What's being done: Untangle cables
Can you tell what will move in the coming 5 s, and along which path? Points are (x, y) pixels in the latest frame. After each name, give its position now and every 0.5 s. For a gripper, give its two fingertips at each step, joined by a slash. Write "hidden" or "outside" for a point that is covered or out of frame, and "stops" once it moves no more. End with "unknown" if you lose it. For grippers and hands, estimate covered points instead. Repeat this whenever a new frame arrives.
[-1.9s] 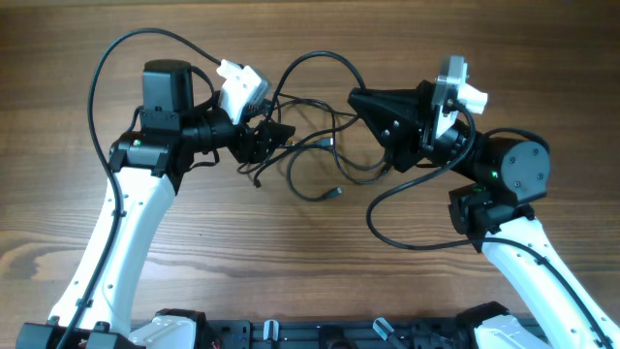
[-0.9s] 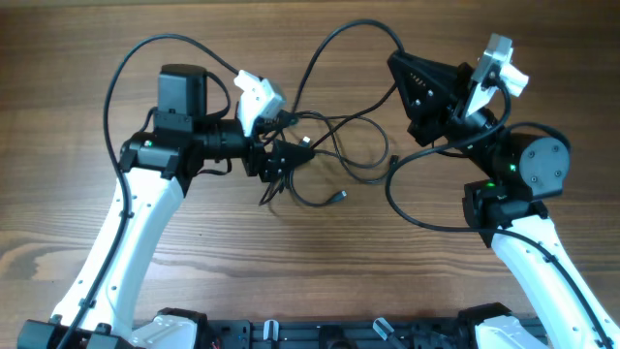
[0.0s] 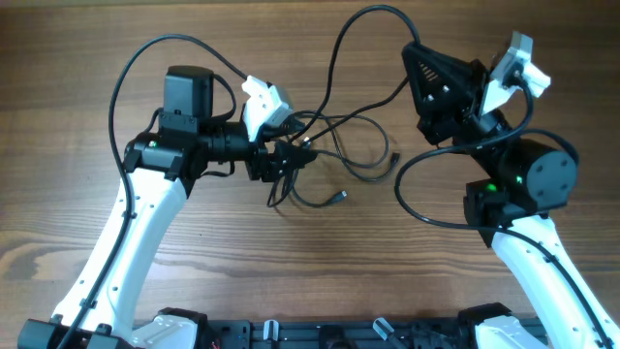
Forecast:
thick black cable: (351, 85) (351, 83) (352, 81) (355, 75) (377, 64) (399, 53) (433, 47) (491, 59) (491, 107) (465, 133) (449, 129)
thin black cable: (321, 161) (320, 166) (320, 171) stops
robot's left gripper: (304, 128)/(315, 155) (303, 138)/(312, 161) (302, 151)/(302, 151) (298, 138)/(298, 138) (241, 118)/(241, 118) (239, 93)/(239, 94) (323, 70)/(323, 70) (376, 82)/(376, 82) (390, 95)/(390, 95) (389, 93)/(389, 93) (368, 79)/(368, 79)
robot's right gripper: (407, 51)/(407, 50) (412, 52)/(413, 52) (412, 52)/(412, 52) (394, 55)/(394, 54) (397, 53)/(397, 52) (419, 38)/(419, 38) (525, 33)/(526, 33) outside (583, 77)/(583, 76) (504, 107)/(557, 97) (460, 184)/(503, 189)

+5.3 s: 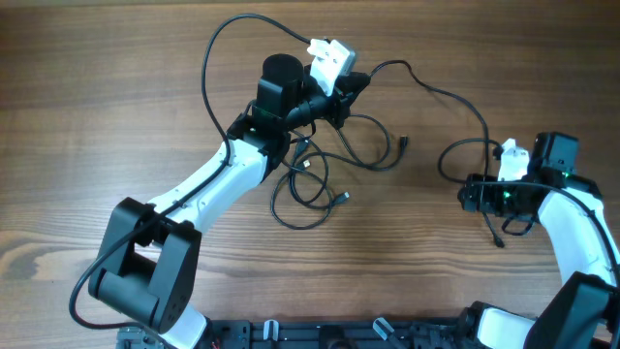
thick black cable: (446, 126) (452, 102) (459, 78) (460, 61) (464, 47) (462, 47) (446, 53) (435, 55) stops
robot's left gripper: (368, 79)/(368, 79) (367, 78)/(367, 78) (344, 61)/(344, 61) (315, 52)/(315, 53) (318, 74)/(318, 74) (313, 77)/(314, 77) (304, 70)/(321, 85) (284, 47)/(322, 67) (261, 50)/(306, 61) (255, 122)/(298, 119) (218, 131)/(264, 121)
robot's right gripper: (460, 194)/(496, 201) (476, 207)/(476, 207) (531, 138)/(532, 139) (581, 116)/(581, 117) (612, 50)/(612, 50) (599, 52)/(600, 52) (562, 59)/(612, 53) (579, 37)/outside (560, 53)/(607, 48) (427, 80)/(453, 77) (372, 110)/(400, 103)

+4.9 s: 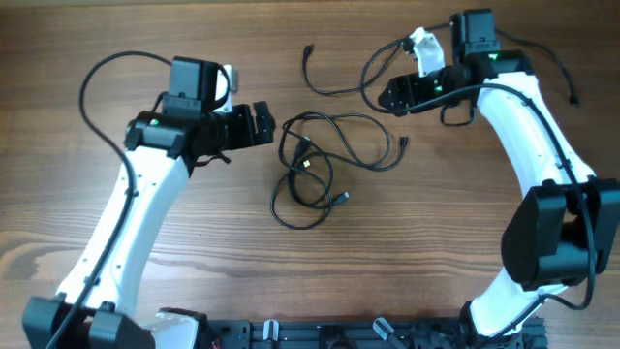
long black cable: (333, 154) (333, 154) (339, 144) (341, 137) (333, 136) (331, 134) stops
thin black cable: (318, 174) (318, 174) (320, 171) (320, 171) (310, 177) (305, 181) stops
robot's left gripper: (227, 132)/(273, 123) (209, 138)/(255, 126) (213, 139)/(258, 128) (216, 137)/(261, 126) (234, 137)/(276, 126) (244, 131)/(278, 151) (259, 151)/(282, 174) (290, 161)/(295, 168) (290, 164)/(299, 178) (273, 156)/(283, 168) (275, 159)/(281, 169)
robot's right gripper: (379, 102)/(408, 94) (358, 122)/(388, 113) (372, 132)/(372, 132) (387, 95)/(387, 95) (355, 99)/(356, 99) (357, 81)/(357, 80) (356, 74)/(356, 73) (356, 74)/(356, 73) (363, 75)/(363, 74) (365, 75)/(366, 74) (354, 76)/(355, 75)

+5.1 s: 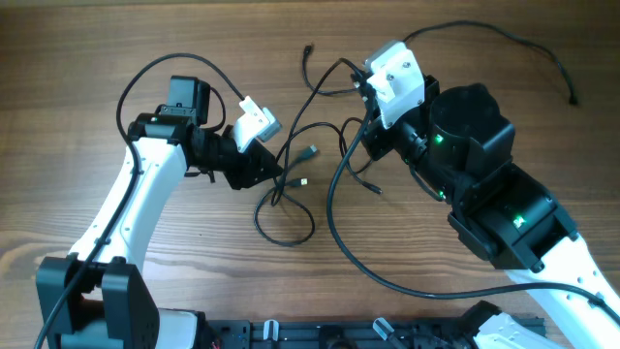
long black cable: (331, 129) (331, 129) (312, 114) (327, 108) (336, 110) (352, 113) (367, 114) (368, 117) (364, 122) (360, 126) (361, 126)
thin black cable: (304, 181) (303, 182) (248, 148) (199, 142) (138, 159) (103, 173) (96, 190) (95, 200) stops
robot's left gripper: (275, 160)/(281, 171) (278, 166)/(278, 166) (218, 133)/(218, 133) (139, 133)/(139, 133) (57, 174)/(57, 174) (31, 199)/(31, 198) (52, 192)/(77, 147) (121, 154)/(158, 124) (216, 130)/(257, 121) (247, 126)/(287, 128) (253, 119)/(286, 121)
robot's right gripper: (354, 76)/(355, 75) (352, 77)/(353, 77) (372, 81)/(373, 81) (426, 73)/(427, 73) (436, 72)/(437, 71) (443, 72)/(444, 72) (437, 73)/(437, 73) (431, 75)/(431, 75) (427, 77)/(427, 76) (421, 78)/(422, 78) (412, 81)/(412, 81)

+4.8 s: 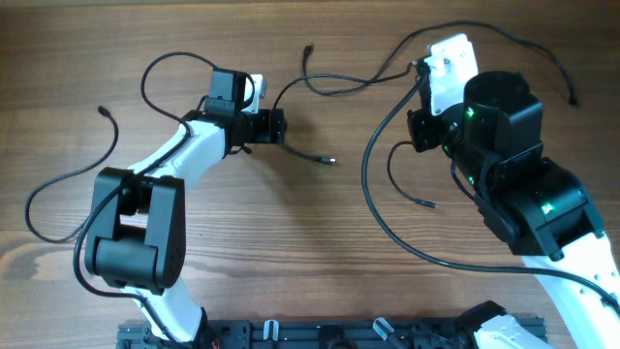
long black cable: (363, 126) (356, 126) (354, 126) (345, 145) (334, 151) (315, 149) (312, 148) (312, 148) (312, 148) (311, 147) (308, 144)
robot's left gripper: (252, 124)/(286, 125) (258, 120)/(279, 121) (268, 127)/(268, 127) (261, 144)/(261, 144) (239, 150)/(239, 150) (209, 145)/(209, 145) (202, 147)/(202, 147) (202, 147)/(202, 147) (202, 147)/(202, 147) (202, 145)/(202, 145) (201, 135)/(201, 135)
robot's right gripper: (418, 79)/(418, 79) (403, 85)/(403, 85) (402, 85)/(403, 85) (386, 123)/(442, 98) (363, 184)/(410, 170) (350, 206)/(385, 185) (338, 176)/(378, 167) (346, 212)/(385, 202) (362, 241)/(388, 218) (359, 239)/(371, 206) (345, 253)/(350, 224)

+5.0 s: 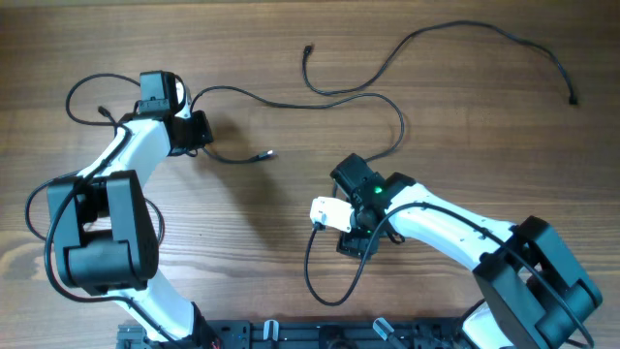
long black cable: (308, 144) (310, 131) (312, 118) (339, 109) (399, 112) (416, 117) (427, 122) stops
robot's left gripper: (201, 135)/(201, 135) (201, 135)/(201, 134) (201, 134)/(201, 134) (211, 132)/(211, 132) (257, 131)/(257, 131) (290, 142)/(290, 142) (268, 138)/(268, 138) (243, 109)/(273, 141) (205, 84)/(252, 97) (107, 137)/(155, 122) (84, 161)/(128, 138)
robot's right gripper: (345, 253)/(350, 224) (350, 231)/(353, 222) (397, 192)/(401, 189) (480, 165)/(485, 164) (547, 170)/(550, 171) (586, 176)/(589, 177) (561, 163)/(566, 164) (558, 150)/(567, 153) (505, 114)/(550, 115) (331, 163)/(363, 134) (262, 202)/(293, 176)

